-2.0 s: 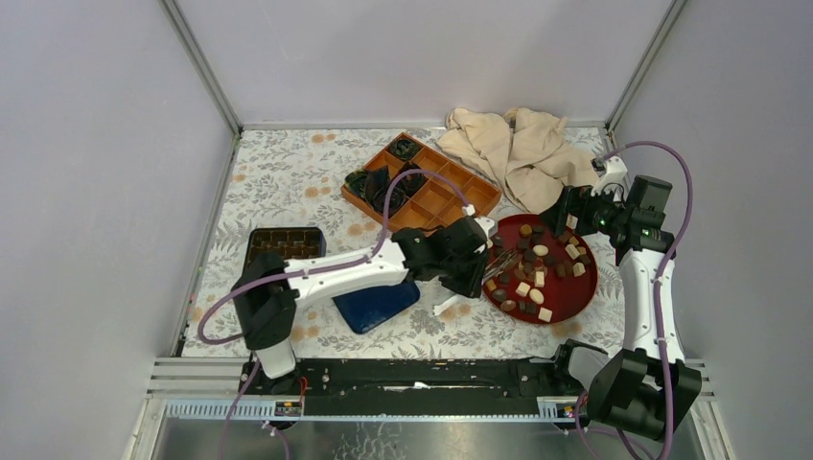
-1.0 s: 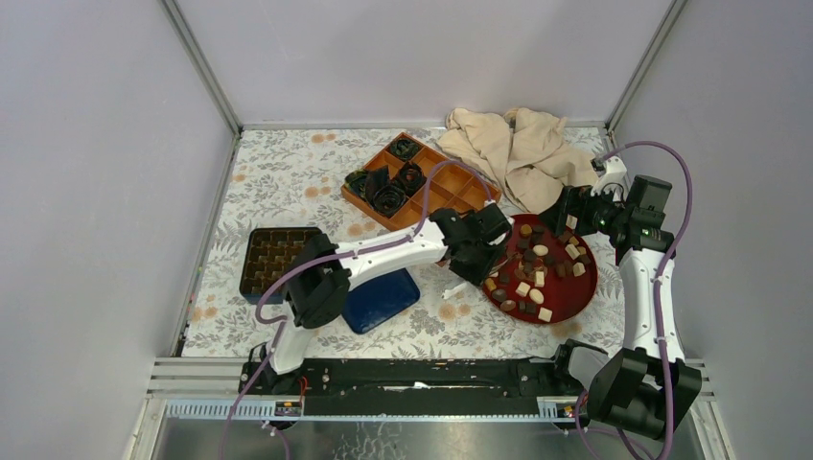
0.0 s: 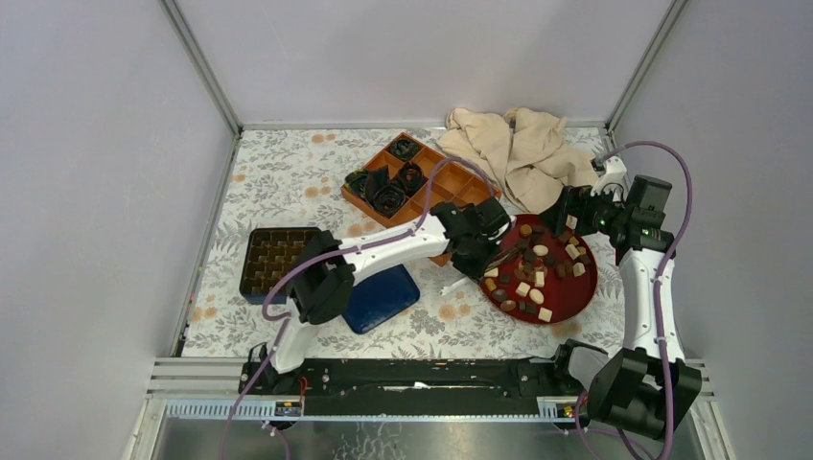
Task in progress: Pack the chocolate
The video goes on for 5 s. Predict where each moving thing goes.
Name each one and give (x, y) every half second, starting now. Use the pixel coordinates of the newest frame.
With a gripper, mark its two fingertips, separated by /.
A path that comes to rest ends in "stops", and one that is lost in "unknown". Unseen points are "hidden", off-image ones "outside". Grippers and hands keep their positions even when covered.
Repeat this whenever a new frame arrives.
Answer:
metal tongs with white handle: (481, 269) (440, 273) (336, 254) (294, 260) (294, 262) (296, 264) (295, 264) (294, 264) (294, 264) (296, 261) (305, 247)
brown chocolate piece: (517, 250) (480, 245) (386, 206) hidden hidden hidden hidden hidden hidden hidden hidden
robot's left gripper: (471, 276)/(476, 279) (435, 280)/(442, 283) (322, 257)/(330, 255) (290, 264)/(299, 262) (290, 265)/(299, 263) (289, 269)/(301, 266) (290, 269)/(301, 267) (290, 271)/(301, 268) (289, 274)/(301, 271) (288, 273)/(302, 270) (309, 256)/(320, 253)
robot's right gripper: (539, 216)/(568, 211) (538, 216)/(566, 211) (536, 216)/(565, 211) (536, 216)/(564, 211) (535, 216)/(563, 211) (535, 216)/(563, 211) (535, 216)/(563, 211) (535, 216)/(563, 211) (535, 216)/(563, 211) (535, 216)/(563, 211) (524, 227)/(546, 215)

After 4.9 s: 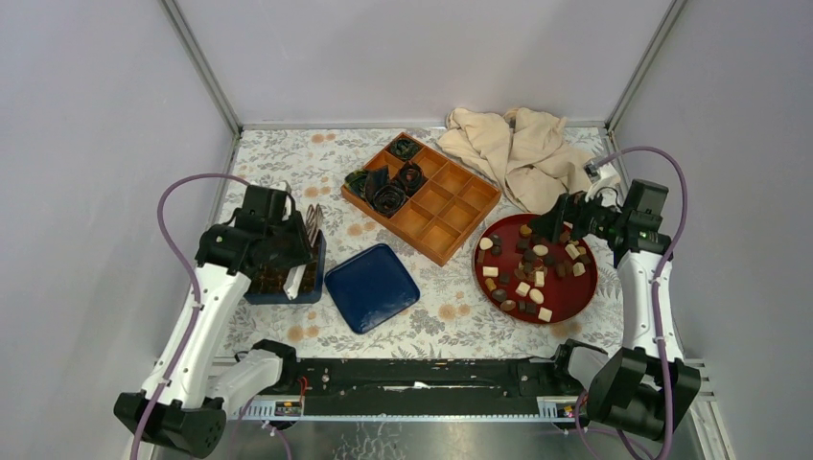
metal tongs with white handle: (302, 252) (325, 219) (320, 222) (319, 219) (317, 217) (313, 215) (310, 214) (303, 213) (290, 211) (277, 210) (277, 210)
blue chocolate box with grid insert: (285, 264) (285, 264) (285, 264) (285, 264) (285, 264) (285, 264) (285, 264) (285, 264) (285, 264) (285, 264) (305, 265)
blue square lid: (372, 288) (372, 288) (372, 288) (374, 287) (384, 282) (399, 275) (414, 269) (424, 264) stops
wooden compartment tray: (422, 198) (422, 198) (422, 198) (422, 198) (423, 195) (425, 189) (428, 183) stops
brown chocolate piece: hidden hidden hidden hidden hidden hidden hidden hidden hidden (299, 240) (317, 241)
robot's left gripper: (305, 260)/(316, 256) (330, 228)/(340, 226) (325, 230)/(334, 230) (323, 225)/(333, 225) (323, 225)/(333, 225) (323, 225)/(332, 224) (321, 224)/(330, 223) (303, 219)/(313, 217) (282, 217)/(292, 214) stops
robot's right gripper: (528, 223)/(552, 213) (464, 287)/(464, 259) (410, 290)/(415, 268) (402, 274)/(408, 265) (416, 256)/(417, 254) (437, 240)/(439, 238) (439, 240)/(449, 226) (377, 247)/(386, 235) (316, 257)/(334, 255) (314, 256)/(331, 255) (334, 256)/(350, 254)

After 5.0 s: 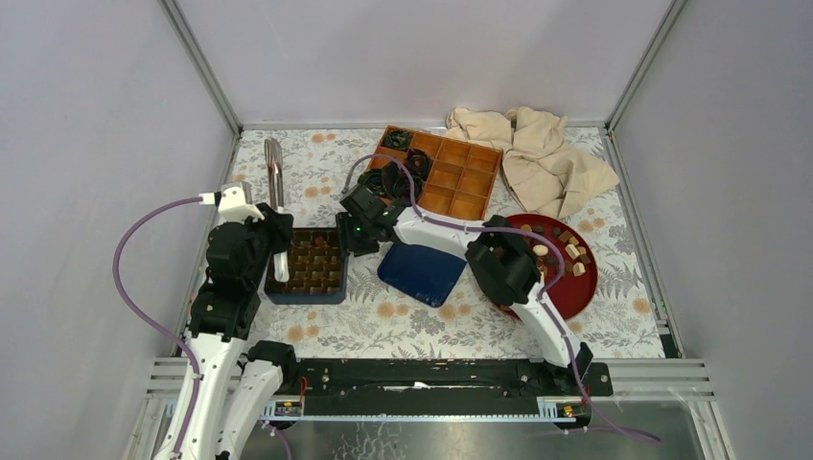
metal tongs with white handle: (277, 210) (290, 210) (352, 237) (423, 275) (463, 285) (491, 292) (501, 291) (505, 292) (498, 287) (458, 277) (355, 260)
blue chocolate box with grid insert: (306, 266) (331, 264) stops
brown chocolate piece: (319, 241) (342, 239) (342, 239) hidden hidden (342, 239) (342, 239) (342, 239) (342, 239) (342, 239) hidden
small brown chocolate piece: hidden hidden (536, 263) (536, 263) (536, 263) (536, 263) (536, 263) (536, 263) (529, 258) (500, 244) hidden
robot's left gripper: (281, 216)/(291, 214) (293, 217)/(303, 215) (345, 232)/(352, 232) (432, 287)/(441, 291) (462, 286)/(473, 291) (477, 292)/(491, 299) (488, 291)/(502, 298) (492, 294)/(502, 299) (489, 290)/(499, 294) (455, 286)/(465, 290) (354, 257)/(364, 256)
robot's right gripper: (339, 256)/(355, 254) (362, 247)/(385, 243) (459, 215)/(477, 194) (546, 198)/(572, 191) stops

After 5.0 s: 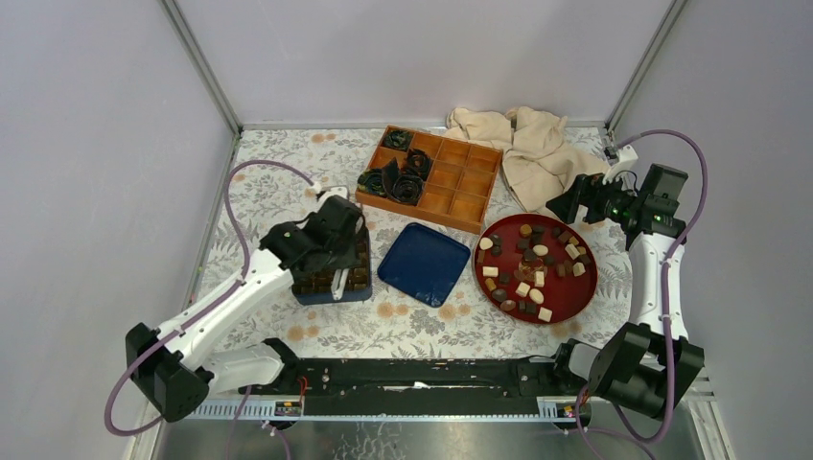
metal tongs with white handle: (348, 259) (324, 266) (320, 268) (322, 268) (334, 267) (399, 273) (464, 279) (471, 282) (475, 286) (477, 290) (480, 295)
robot's left gripper: (346, 258)/(357, 258) (319, 265)/(330, 263) (315, 269)/(326, 268) (313, 272)/(328, 271) (323, 267)/(337, 265) (399, 281)/(409, 283) (459, 287)/(470, 291) (461, 285)/(472, 292) (459, 288)/(471, 297) (459, 292)/(472, 302) (466, 294)/(478, 304)

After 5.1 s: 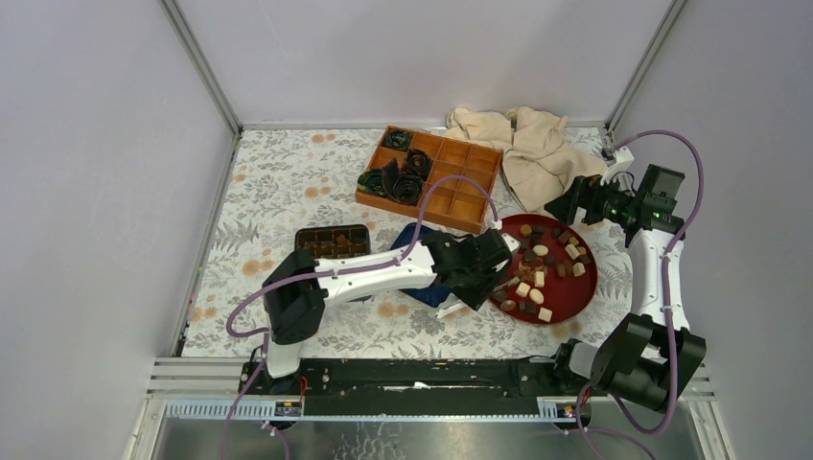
metal tongs with white handle: (480, 296) (480, 297) (479, 299) (479, 299) (475, 293) (422, 277) (325, 252) (308, 261) (305, 264) (310, 259) (318, 248)
robot's left gripper: (465, 294)/(478, 304) (465, 294)/(478, 304) (464, 299)/(477, 309) (466, 302)/(476, 309) (469, 294)/(479, 302) (420, 276)/(431, 281) (318, 262)/(330, 261) (300, 265)/(313, 264) (298, 269)/(310, 268) (296, 270)/(312, 268) (318, 256)/(326, 255)

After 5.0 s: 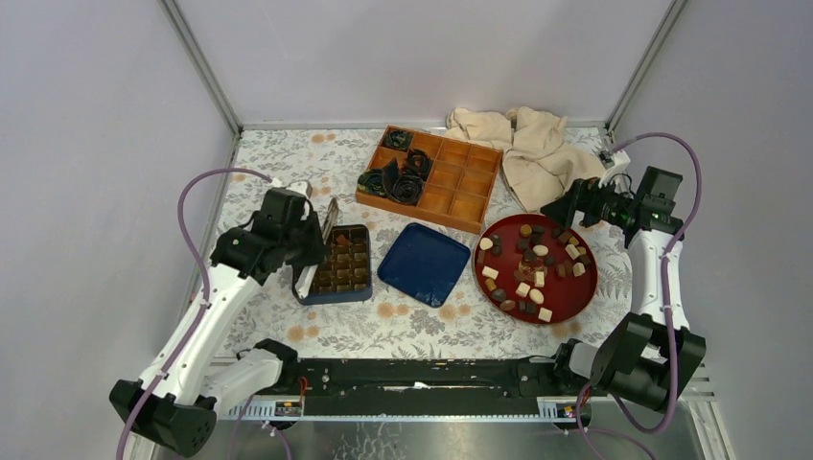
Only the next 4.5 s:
metal tongs with white handle: (319, 248) (355, 253) (391, 257) (412, 263) (406, 259) (374, 236) (336, 221) (313, 220) (304, 222) (303, 222)
robot's left gripper: (320, 255)/(328, 254) (365, 242)/(371, 242) (408, 262)/(413, 264) (419, 275)/(424, 278) (411, 273)/(416, 277) (384, 245)/(391, 247) (338, 225)/(346, 226) (313, 227)/(321, 227) stops
robot's right gripper: (540, 209)/(563, 202) (537, 214)/(558, 204) (537, 216)/(559, 205) (535, 218)/(557, 205) (525, 238)/(543, 214) (455, 250)/(466, 225) (380, 236)/(401, 229) (359, 253)/(378, 248) (368, 247)/(374, 245) (371, 235)/(371, 235)

